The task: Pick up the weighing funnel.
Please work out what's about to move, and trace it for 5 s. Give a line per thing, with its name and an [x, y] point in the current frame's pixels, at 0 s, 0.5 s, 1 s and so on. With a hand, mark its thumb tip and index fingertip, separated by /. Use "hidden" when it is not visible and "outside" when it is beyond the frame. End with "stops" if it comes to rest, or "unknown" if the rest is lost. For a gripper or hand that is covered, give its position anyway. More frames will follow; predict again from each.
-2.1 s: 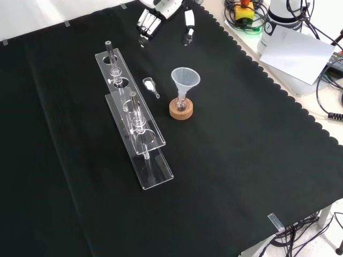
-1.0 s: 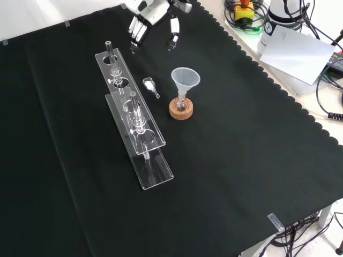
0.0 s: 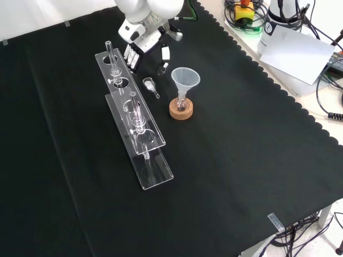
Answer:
white five-fingered robot hand: [160, 73]/[133, 73] [162, 76]/[136, 77] [164, 79]/[137, 79] [165, 81]/[139, 81] [166, 84]/[139, 83] [164, 83]/[138, 83] [162, 81]/[137, 80] [162, 82]/[138, 81] [163, 83]/[138, 83] stops

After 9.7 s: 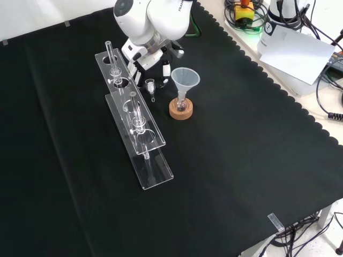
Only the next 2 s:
small glass weighing funnel with white powder: [151, 88] [152, 86] [152, 76] [155, 68] [158, 56]
white five-fingered robot hand: [159, 86]/[140, 87] [160, 83]/[142, 83] [161, 72]/[142, 72] [166, 65]/[145, 64] [167, 53]/[147, 52]

